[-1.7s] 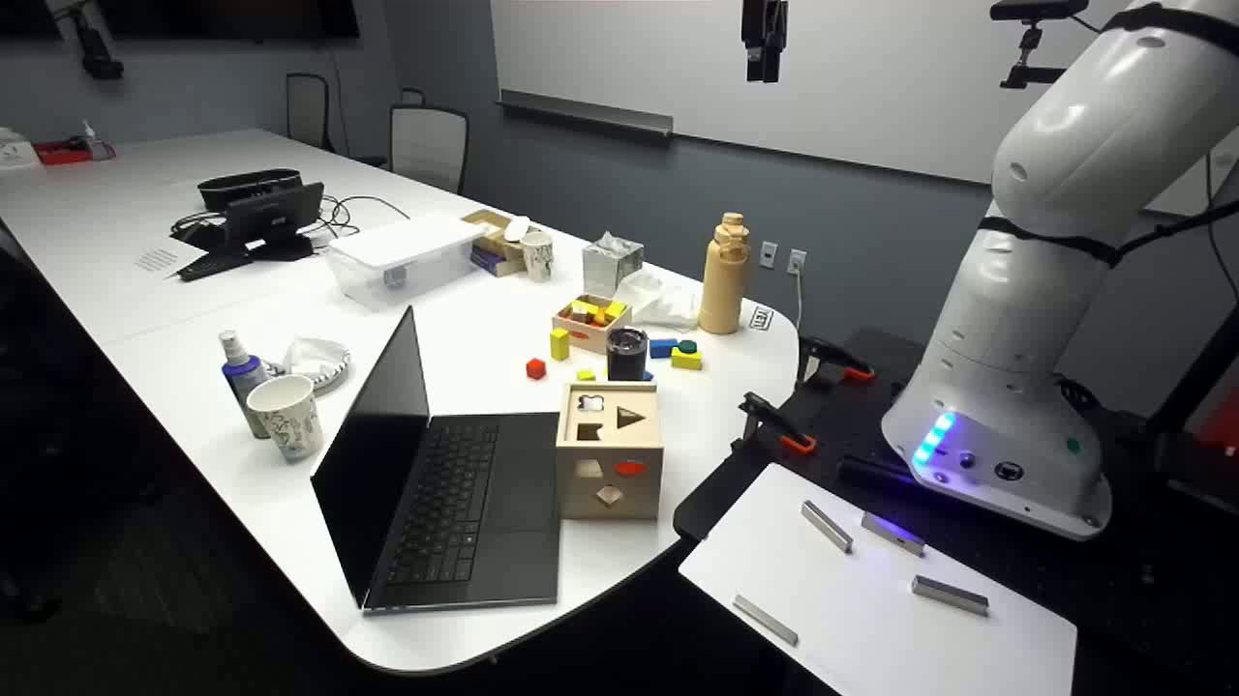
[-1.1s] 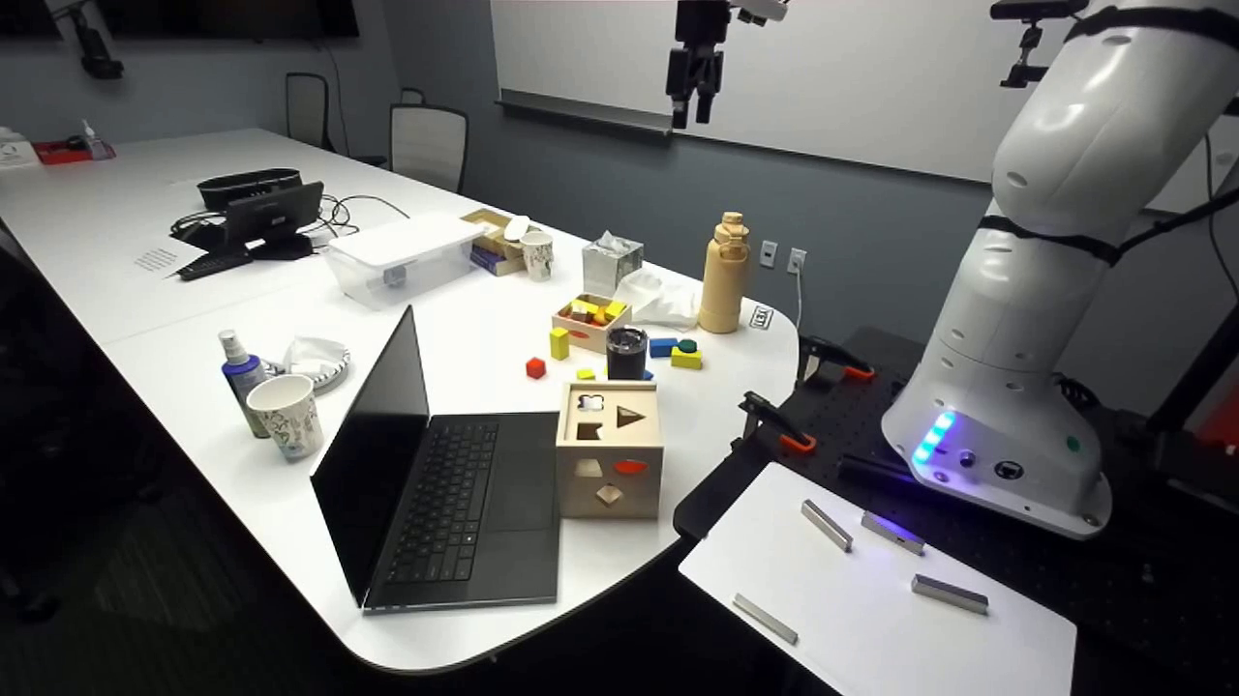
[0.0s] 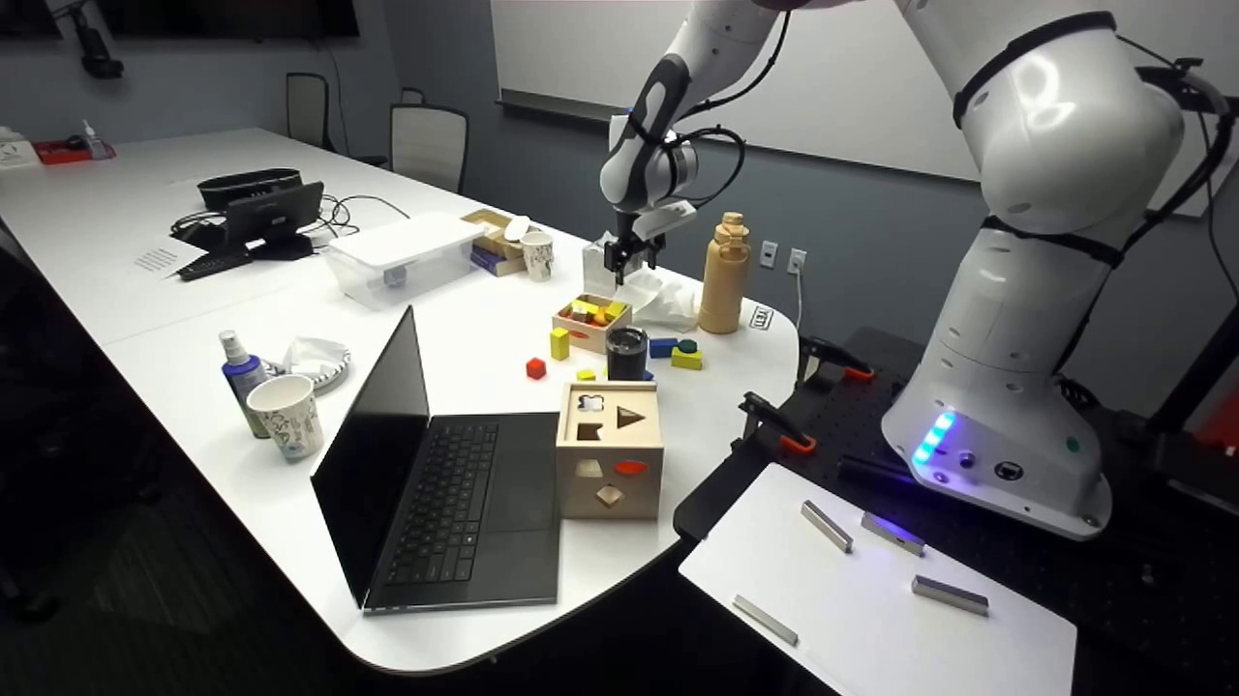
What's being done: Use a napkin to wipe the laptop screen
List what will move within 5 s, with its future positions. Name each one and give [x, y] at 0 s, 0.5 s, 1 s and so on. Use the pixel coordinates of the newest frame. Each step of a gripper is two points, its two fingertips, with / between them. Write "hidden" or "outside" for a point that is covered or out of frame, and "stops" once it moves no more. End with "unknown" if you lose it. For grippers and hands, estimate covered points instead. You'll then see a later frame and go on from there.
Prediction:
white paper napkin: [656, 300] [656, 300] [657, 301] [658, 302] [660, 304] [650, 291] [618, 247] [581, 280] [544, 313] [516, 347] [511, 369]
gripper: [651, 268]/[622, 282] [660, 272]/[630, 287] [675, 290]/[645, 307] [664, 301]/[649, 310] [658, 309]/[657, 310] [651, 276]/[651, 277] [610, 228]/[610, 228] [550, 230]/[550, 230] [525, 273]/[525, 273] [514, 325]/[514, 325] [512, 341]/[511, 341]

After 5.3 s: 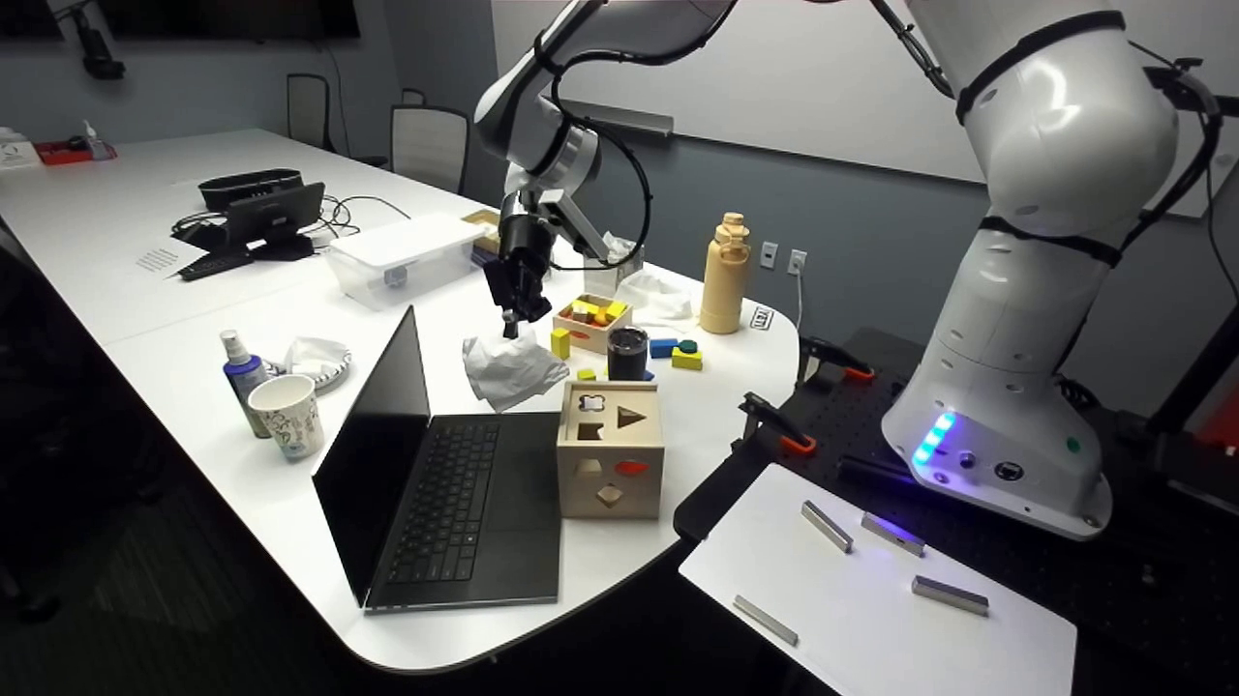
white paper napkin: [511, 369] [466, 435] [431, 475] [396, 480] [389, 457] [399, 428] [413, 403] [427, 378] [430, 391] [428, 423] [422, 453]
gripper: [513, 344]/[512, 343] [472, 403]/[472, 402] [439, 448]/[439, 448] [397, 450]/[397, 449] [380, 424]/[380, 424] [397, 392]/[396, 392] [419, 354]/[418, 353] [440, 339]/[439, 339] [448, 338]/[448, 338] [446, 377]/[446, 377] [413, 416]/[412, 416]

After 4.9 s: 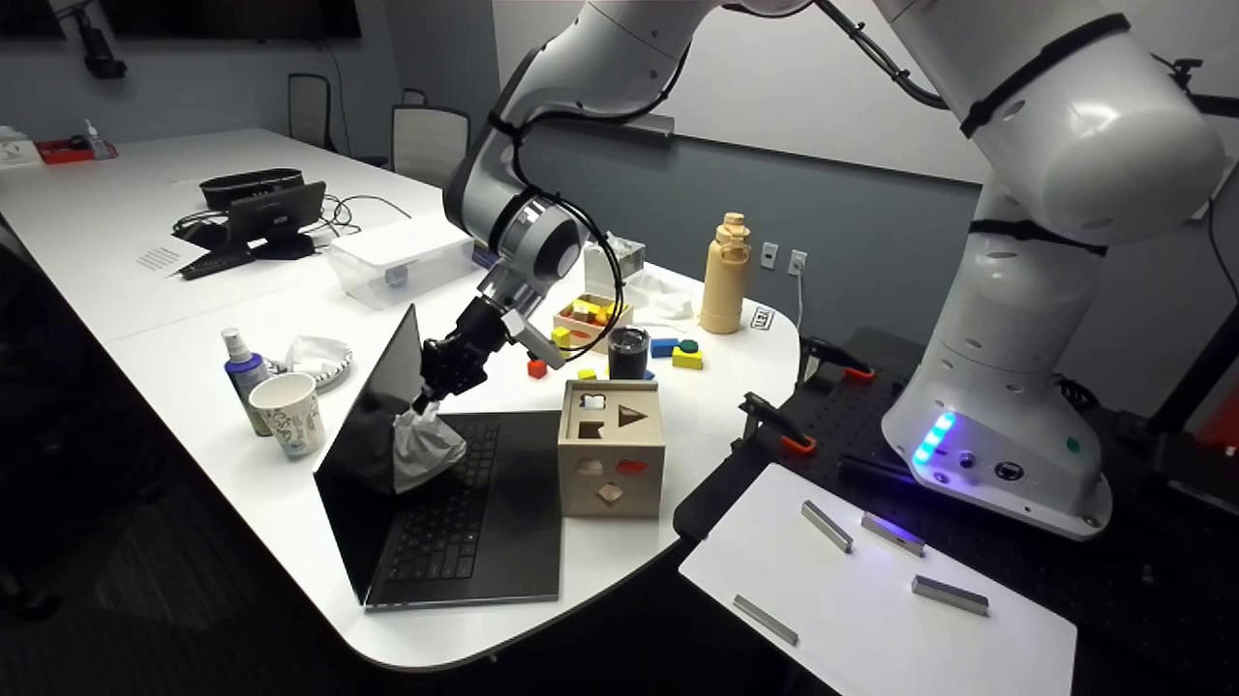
white paper napkin: [426, 447] [409, 472] [393, 497] [378, 521] [378, 529] [388, 518] [404, 481] [420, 450] [430, 422] [431, 397] [439, 366]
gripper: [424, 412]/[424, 411] [382, 433]/[381, 432] [360, 461]/[360, 460] [369, 475]/[368, 475] [371, 491]/[371, 491] [383, 484]/[383, 484] [403, 448]/[402, 447] [418, 426]/[417, 425] [428, 397]/[427, 397] [429, 372]/[428, 372] [427, 335]/[426, 335]

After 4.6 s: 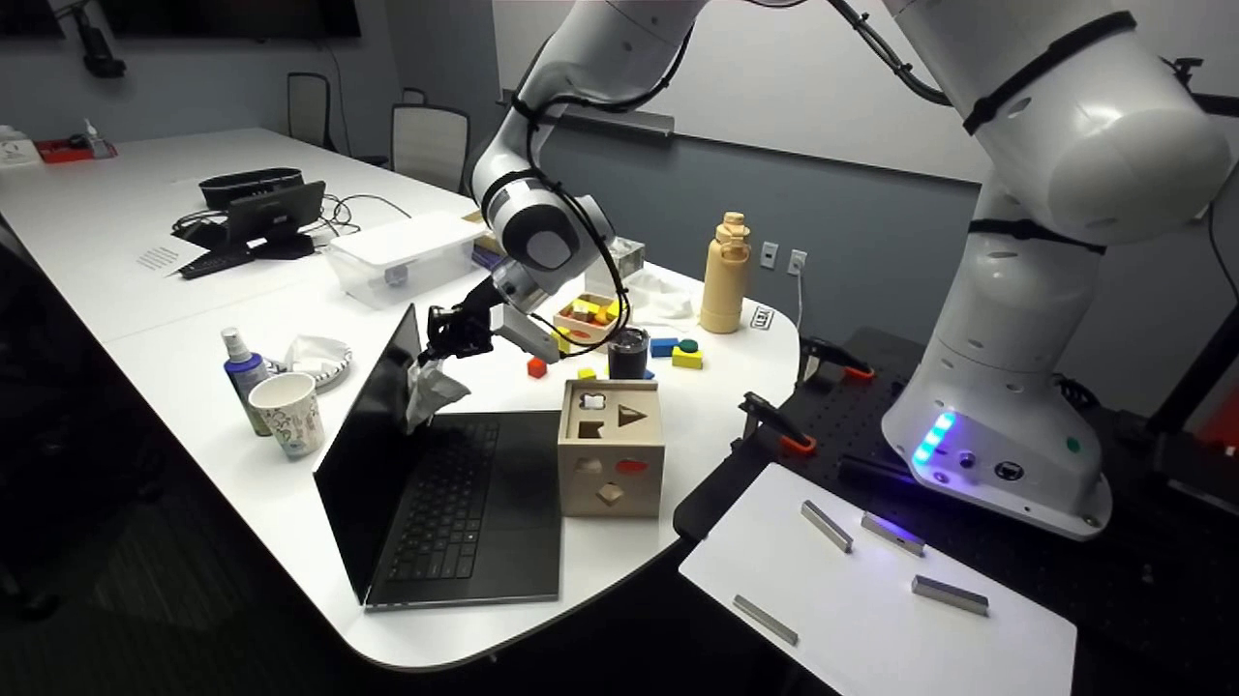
white paper napkin: [432, 392] [441, 360] [450, 327] [505, 301] [577, 308] [642, 306] [655, 295] [664, 286] [669, 304] stops
gripper: [428, 366]/[427, 366] [428, 327]/[427, 326] [455, 300]/[455, 300] [504, 278]/[504, 278] [571, 282]/[571, 282] [647, 286]/[647, 286] [662, 275]/[661, 276] [668, 263]/[667, 263] [682, 256]/[673, 259] [671, 267]/[641, 278] [646, 320]/[606, 329]

